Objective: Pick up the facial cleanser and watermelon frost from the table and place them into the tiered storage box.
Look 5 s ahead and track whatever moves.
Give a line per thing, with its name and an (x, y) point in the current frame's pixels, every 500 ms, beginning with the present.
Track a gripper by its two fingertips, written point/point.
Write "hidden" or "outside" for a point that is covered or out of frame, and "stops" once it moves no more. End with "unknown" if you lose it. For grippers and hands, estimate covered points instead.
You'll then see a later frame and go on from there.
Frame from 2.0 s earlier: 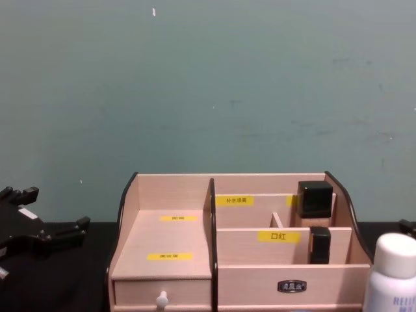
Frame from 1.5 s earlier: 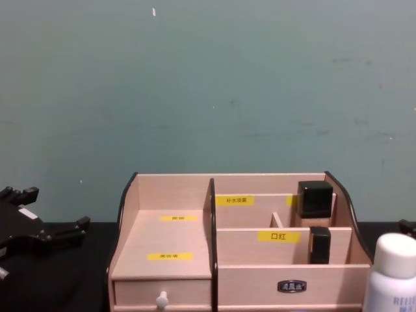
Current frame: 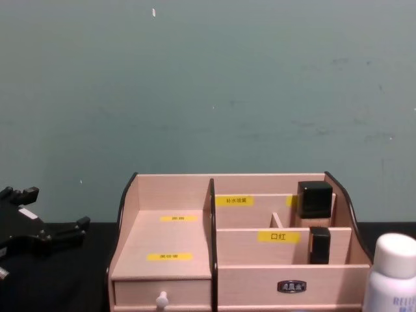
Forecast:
robot's right gripper: outside outside outside outside outside outside outside/(414, 279) (357, 308)/(398, 277) (355, 307)/(396, 278) (363, 300)/(388, 281) (363, 299)/(388, 282)

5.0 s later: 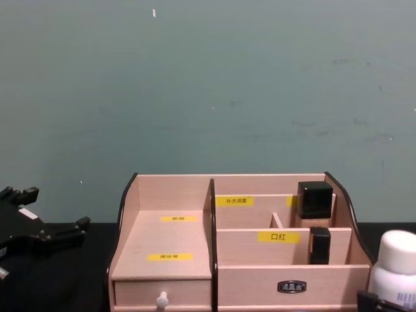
white spray bottle: (395, 291) (361, 246) (306, 177) (271, 148) (269, 156) (266, 159) (259, 164) (258, 175) (256, 185) (255, 193) (254, 200)
robot's right gripper: (363, 299)/(388, 282) (328, 228)/(352, 212) (270, 150)/(295, 138) (244, 139)/(270, 129) (246, 147)/(270, 137) (243, 151)/(267, 140) (236, 156)/(260, 145) (233, 163)/(257, 152) (234, 181)/(257, 170) (232, 193)/(255, 182) (233, 198)/(256, 186)

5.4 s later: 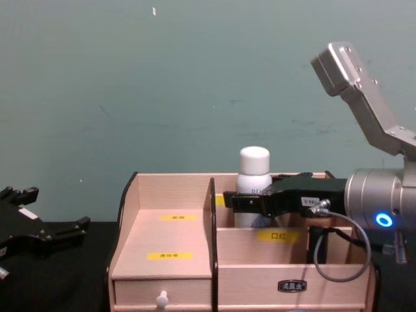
robot's right gripper: (229, 198)/(259, 184) (225, 182)/(265, 163) (234, 150)/(275, 131) (276, 208)/(320, 185) (319, 303)/(366, 270) outside outside outside outside outside outside

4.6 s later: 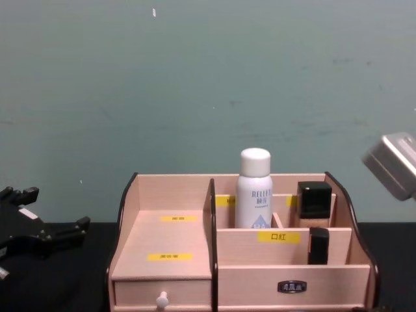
cream jar with blue lid: (300, 311) (300, 311) (300, 311) (300, 311) (300, 311) (275, 301) (219, 255) (184, 224) (178, 214) (176, 212) (172, 217)
robot's right gripper: outside outside outside outside outside outside/(297, 291) (196, 239)/(233, 217) (161, 211)/(199, 192) (161, 203)/(197, 185) (157, 203)/(192, 186) (153, 210)/(187, 193)

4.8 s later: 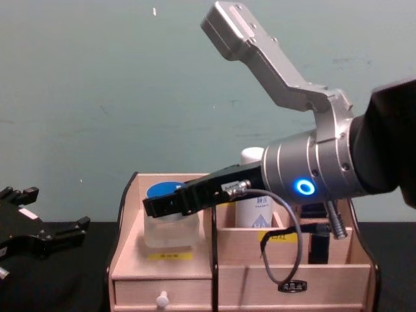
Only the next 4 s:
cream jar with blue lid: (171, 215) (174, 221) (173, 224) stops
robot's right gripper: (152, 206)/(187, 189) (156, 212)/(190, 195) (156, 213)/(191, 195) (151, 216)/(197, 193) (155, 159)/(205, 139) (238, 98)/(293, 83) (345, 116)/(406, 104) (370, 170)/outside (369, 180)/outside

